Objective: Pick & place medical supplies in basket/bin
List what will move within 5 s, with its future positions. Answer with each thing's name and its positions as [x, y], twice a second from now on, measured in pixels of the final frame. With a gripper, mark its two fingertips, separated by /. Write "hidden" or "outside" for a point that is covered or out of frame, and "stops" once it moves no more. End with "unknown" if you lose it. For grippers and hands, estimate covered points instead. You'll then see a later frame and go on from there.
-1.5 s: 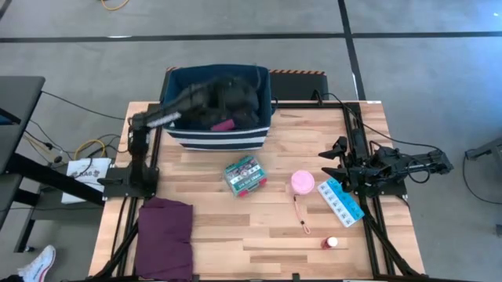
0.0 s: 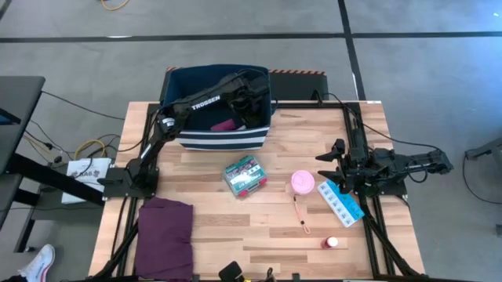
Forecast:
robot's left gripper: [242, 114]/[246, 120] [241, 101]/[244, 105] [254, 121]/[254, 121] [250, 156]/[250, 156] [240, 163]/[240, 163] stops
robot's right gripper: [318, 171]/[316, 158] [319, 170]/[317, 157] [320, 170]/[317, 156] [319, 171]/[316, 158] [330, 174]/[325, 162] [317, 186]/[313, 172] [323, 212]/[316, 197] [335, 235]/[332, 221] [338, 244]/[336, 230] [338, 245]/[336, 231] [334, 247]/[333, 233]

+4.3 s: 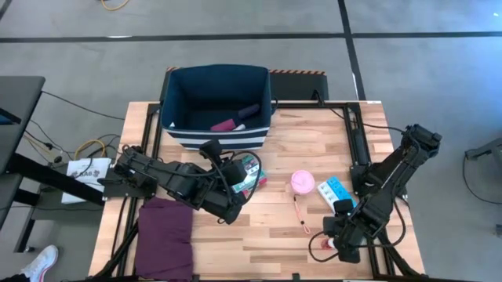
red bottle with white cap: [329, 243] [329, 243] [329, 243] [329, 243] [328, 243] [327, 245] [303, 220] [263, 178] [233, 123] [247, 94] [246, 109]
robot's left gripper: [240, 160]/[240, 160] [240, 160]/[240, 160] [240, 160]/[240, 160] [240, 160]/[240, 160] [240, 160]/[240, 160] [240, 160]/[240, 160] [240, 160]/[240, 160] [237, 160]/[237, 160] [227, 156]/[227, 156] stops
robot's right gripper: [337, 245]/[336, 231] [337, 245]/[336, 231] [333, 248]/[331, 234] [333, 246]/[331, 232] [332, 246]/[331, 233] [331, 246]/[330, 239] [311, 252]/[309, 245] [265, 203]/[263, 196] [244, 126]/[245, 118] [250, 100]/[252, 94] [248, 112]/[248, 106]

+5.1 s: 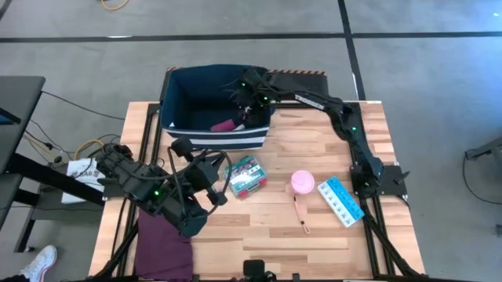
red bottle with white cap: [246, 112] hidden hidden hidden [251, 128] stops
robot's left gripper: [226, 153]/[226, 153] [226, 156]/[226, 156] [227, 157]/[227, 157] [227, 158]/[227, 158] [227, 158]/[227, 158] [227, 162]/[227, 162] stops
robot's right gripper: [249, 114]/[250, 108] [245, 117]/[245, 111] [242, 124]/[243, 117] [245, 119]/[246, 109] [251, 102]/[252, 90] [290, 116]/[291, 104] [306, 161]/[303, 149] [324, 192]/[320, 181] [322, 216]/[318, 204] [313, 238]/[309, 228] [311, 242]/[308, 232]

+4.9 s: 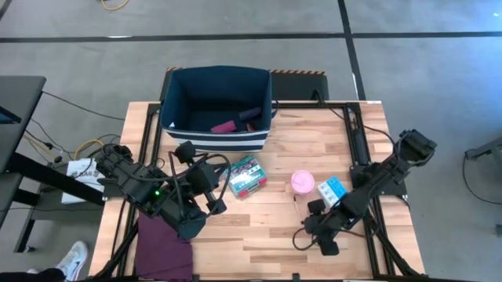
robot's right gripper: [312, 242]/[309, 231] [308, 238]/[305, 228] [306, 236]/[304, 227] [307, 233]/[306, 225] [308, 232]/[308, 225] [308, 232]/[309, 225] [307, 233]/[309, 227] [307, 232]/[308, 226] [307, 231]/[308, 225] stops

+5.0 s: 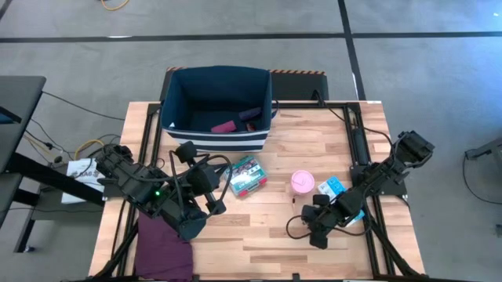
robot's left gripper: [227, 164]/[227, 164] [227, 164]/[227, 164] [227, 164]/[227, 164] [228, 166]/[228, 166] [228, 166]/[228, 166] [228, 166]/[228, 166] [228, 167]/[228, 167] [228, 167]/[228, 167] [228, 169]/[228, 169] [230, 171]/[230, 171] [240, 183]/[240, 183]
robot's right gripper: [308, 228]/[308, 227] [307, 230]/[307, 224] [310, 229]/[310, 224] [310, 231]/[310, 226] [313, 231]/[313, 228] [306, 238]/[306, 236] [304, 248]/[302, 245] [294, 242]/[294, 242] [298, 244]/[297, 242] [299, 245]/[297, 239] [306, 242]/[306, 236]

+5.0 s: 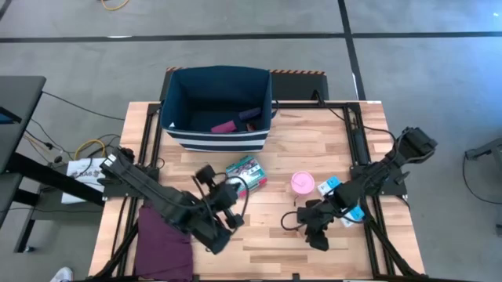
pink round container with strap: [301, 184] [301, 184] [301, 184] [301, 184] [301, 184] [299, 182] [299, 182] [294, 193] [289, 183] [267, 137] [238, 122]
robot's left gripper: [240, 183]/[240, 183] [261, 207]/[261, 207] [260, 205]/[261, 208] [259, 206]/[261, 210] [259, 207]/[260, 212] [259, 209]/[260, 213] [258, 209]/[259, 213] [258, 208]/[260, 212] [252, 193]/[254, 198] [233, 162]/[237, 167] [227, 154]/[231, 159]
robot's right gripper: [306, 242]/[306, 236] [316, 234]/[315, 227] [305, 233]/[304, 225] [298, 224]/[299, 214] [291, 213]/[296, 205] [288, 206]/[294, 198] [294, 200]/[294, 199] [286, 213]/[286, 212] [291, 182]/[291, 181] [275, 113]/[275, 113] [231, 88]/[231, 87]

